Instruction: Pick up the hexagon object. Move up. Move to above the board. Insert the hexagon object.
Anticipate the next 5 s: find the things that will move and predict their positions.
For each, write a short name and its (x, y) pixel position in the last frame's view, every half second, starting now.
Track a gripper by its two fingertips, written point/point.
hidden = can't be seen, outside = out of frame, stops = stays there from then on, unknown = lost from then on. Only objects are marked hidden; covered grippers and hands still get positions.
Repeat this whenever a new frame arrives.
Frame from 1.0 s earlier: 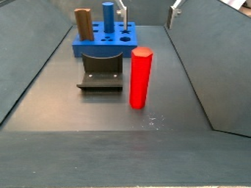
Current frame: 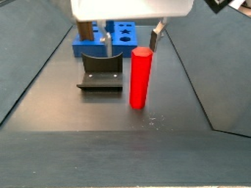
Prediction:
red hexagonal peg: (140, 77) (136, 77) (127, 80) (129, 81) (127, 77) (125, 55) (111, 38) (100, 29) (102, 19) (119, 10) (128, 3)
gripper: (113, 55)/(150, 51) (106, 72)/(142, 66) (118, 70)/(135, 68) (120, 71)/(137, 68) (118, 67)/(135, 64) (115, 42)/(134, 41) (97, 13)/(120, 14) outside outside outside outside

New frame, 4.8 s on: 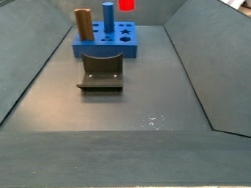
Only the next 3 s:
red hexagonal peg: (126, 5) (132, 0) hidden (130, 4) (121, 15) (125, 20) (125, 22)
gripper: outside outside outside outside outside (119, 5)/(130, 5) (120, 16)/(130, 16)

